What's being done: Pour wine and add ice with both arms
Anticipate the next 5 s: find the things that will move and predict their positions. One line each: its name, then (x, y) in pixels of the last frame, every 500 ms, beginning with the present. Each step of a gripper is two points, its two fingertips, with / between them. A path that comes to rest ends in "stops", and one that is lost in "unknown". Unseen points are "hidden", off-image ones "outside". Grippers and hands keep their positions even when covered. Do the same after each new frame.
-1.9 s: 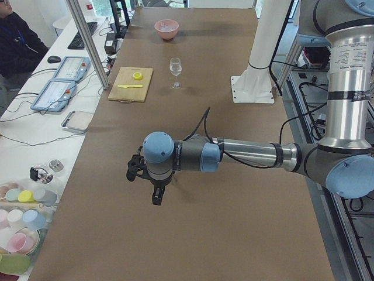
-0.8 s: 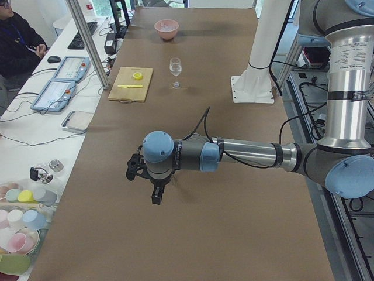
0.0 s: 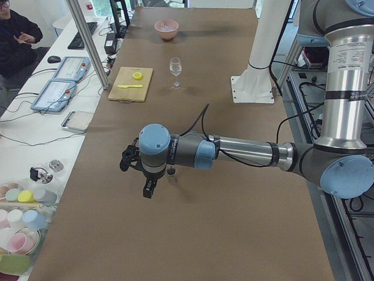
robot's left gripper: (151, 194)/(158, 173) (144, 189)/(154, 169) (138, 182)/(152, 164) (150, 181)/(160, 162) (167, 175)/(175, 157) (172, 177)/(181, 159) (176, 178)/(185, 162) (175, 185)/(187, 170) (167, 185)/(180, 172) (165, 185)/(178, 172) (168, 187)/(181, 175)

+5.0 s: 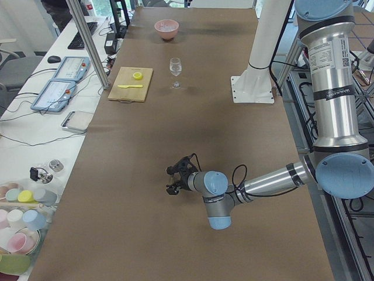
robot's left gripper: (168, 187)/(181, 175) (169, 187)/(183, 175) (170, 188)/(183, 177) (170, 187)/(183, 177) (170, 187)/(183, 175) (172, 185)/(182, 170) (168, 186)/(178, 171) (168, 184)/(177, 169) (171, 182)/(180, 167) (181, 183)/(190, 167) (179, 172)/(188, 156)

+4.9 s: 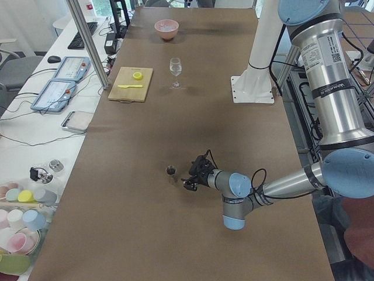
robot's left gripper: (181, 177)/(191, 161) (174, 165)/(181, 147) (169, 160)/(175, 142) (162, 148)/(166, 131) (158, 141)/(161, 126) (167, 141)/(169, 128) (179, 156)/(180, 142) (184, 168)/(185, 153) (184, 179)/(186, 163) (183, 178)/(185, 163) (181, 180)/(184, 165)

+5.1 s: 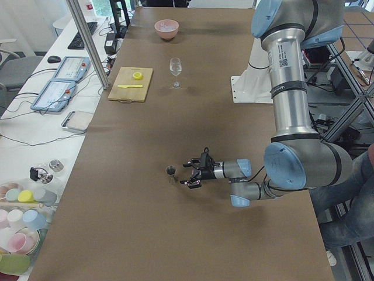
small steel jigger: (172, 175) (172, 175) (172, 175) (172, 175) (172, 175) (172, 175) (172, 175) (172, 175) (172, 174) (172, 170) (172, 167)
robot's left gripper: (180, 182)/(183, 167) (175, 186)/(178, 171) (172, 186)/(174, 170) (169, 185)/(172, 170) (167, 179)/(169, 168) (167, 180)/(170, 168) (168, 182)/(170, 171) (168, 182)/(170, 171) (168, 182)/(170, 171) (168, 179)/(169, 175) (169, 176)/(170, 172)

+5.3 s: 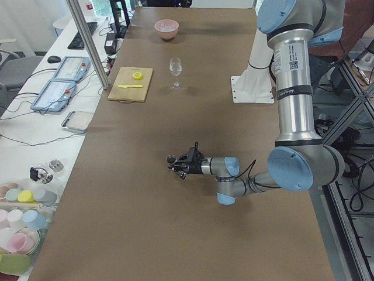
small steel jigger: (172, 164) (173, 143) (175, 121) (177, 102) (180, 88) (183, 78) (186, 67) (184, 63) (182, 63) stops
robot's left gripper: (169, 168)/(170, 164) (169, 148)/(170, 145) (170, 124)/(172, 121) (175, 103)/(178, 101) (179, 85)/(182, 84) (181, 77)/(184, 75) (184, 71)/(187, 69) (182, 66)/(185, 65) (179, 67)/(182, 66) stops

